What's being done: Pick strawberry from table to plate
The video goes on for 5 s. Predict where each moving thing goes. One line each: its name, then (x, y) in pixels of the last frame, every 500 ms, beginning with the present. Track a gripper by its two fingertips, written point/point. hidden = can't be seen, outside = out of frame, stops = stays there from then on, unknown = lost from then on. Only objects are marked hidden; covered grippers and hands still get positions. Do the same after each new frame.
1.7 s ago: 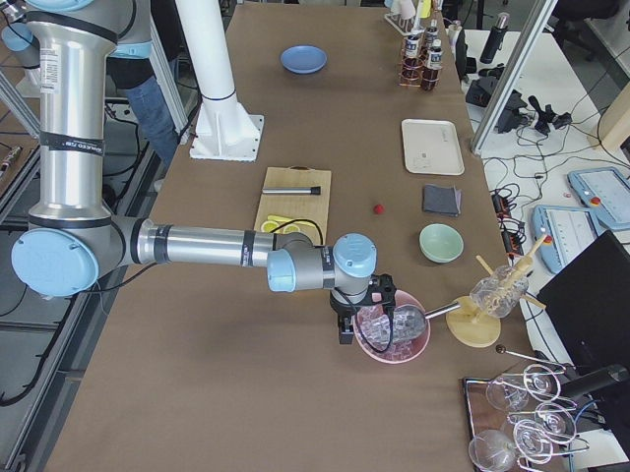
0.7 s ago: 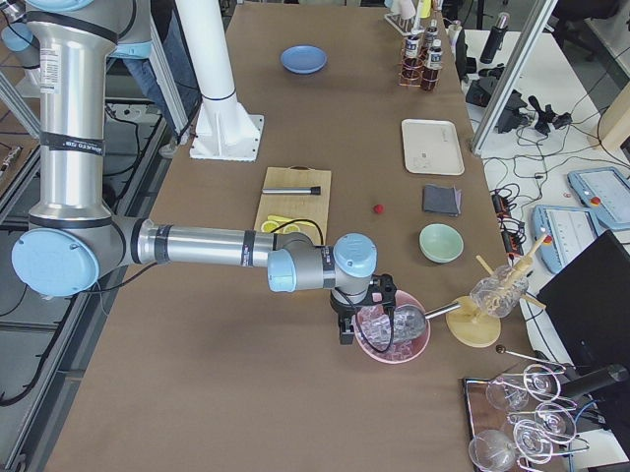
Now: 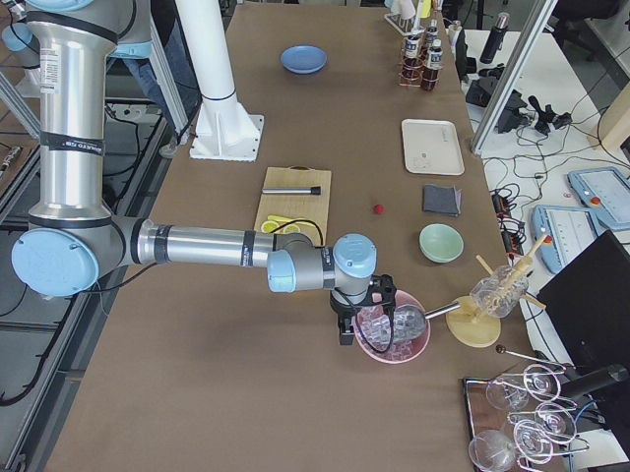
blue plate: (303, 59) (303, 59) (303, 59) (303, 59) (303, 59) (303, 59) (303, 59) (303, 59) (304, 59) (311, 64) (328, 78)
robot's left gripper: outside outside outside (360, 10)/(355, 11) (343, 28)/(336, 30) (333, 42)/(325, 44) (328, 50)/(320, 51) (323, 56)/(317, 56) (321, 58)/(318, 58) (324, 59)/(324, 59) (342, 66)/(342, 66)

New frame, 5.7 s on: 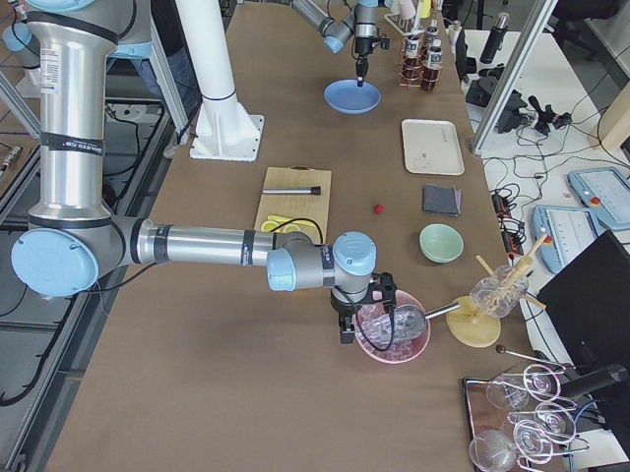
blue plate: (352, 96) (356, 116) (358, 131) (356, 137) stops
robot's left gripper: (359, 88)/(359, 88) (364, 106)/(363, 106) (365, 118)/(364, 118) (362, 123)/(361, 123) (363, 121)/(361, 123) (376, 96)/(372, 101) (393, 55)/(388, 61) (399, 13)/(391, 19) outside/(379, 2) outside/(376, 1) outside
robot's right gripper: (342, 304)/(344, 337) (342, 304)/(344, 336) (342, 303)/(344, 336) (342, 303)/(345, 336) (342, 303)/(345, 336) (348, 299)/(353, 331) (357, 290)/(366, 321) (359, 288)/(369, 319) (375, 256)/(380, 285) (382, 216)/(382, 239) (380, 196)/(378, 216)

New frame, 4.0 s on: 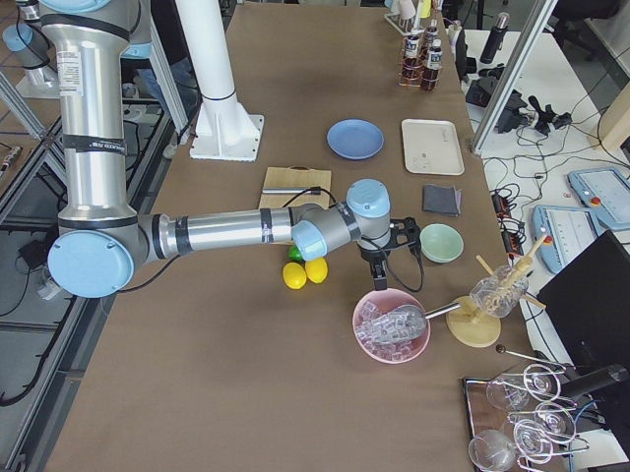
red strawberry: (378, 208) (378, 208) (378, 208) (378, 208) (378, 208) (378, 208) (378, 208) hidden hidden (357, 136) (356, 137)
robot's left gripper: outside/(379, 2) outside/(376, 1) outside stops
robot's right gripper: (375, 258)/(380, 288) (382, 218)/(382, 241) (380, 197)/(378, 216) (376, 194)/(375, 211) (376, 198)/(375, 213) (379, 201)/(378, 215) (379, 203)/(379, 212) (382, 186)/(382, 193) (377, 147)/(375, 153) (361, 134)/(358, 140) (357, 135)/(354, 141)

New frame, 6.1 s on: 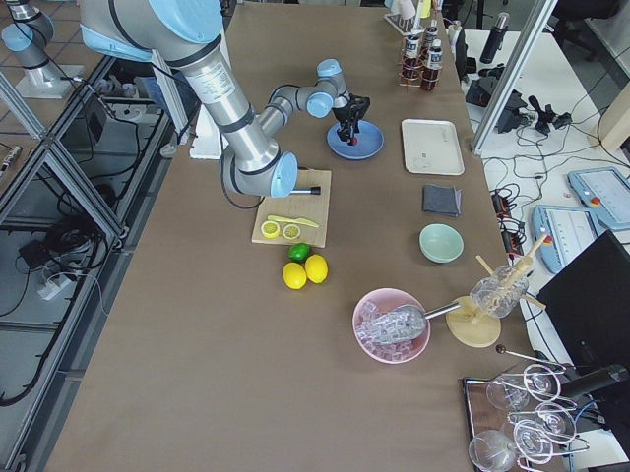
robot's right gripper: (356, 135)/(351, 144) (374, 124)/(366, 140) (394, 148)/(388, 167) (391, 188)/(391, 208) (376, 250)/(383, 277) (346, 293)/(353, 325) (340, 301)/(345, 334) stops

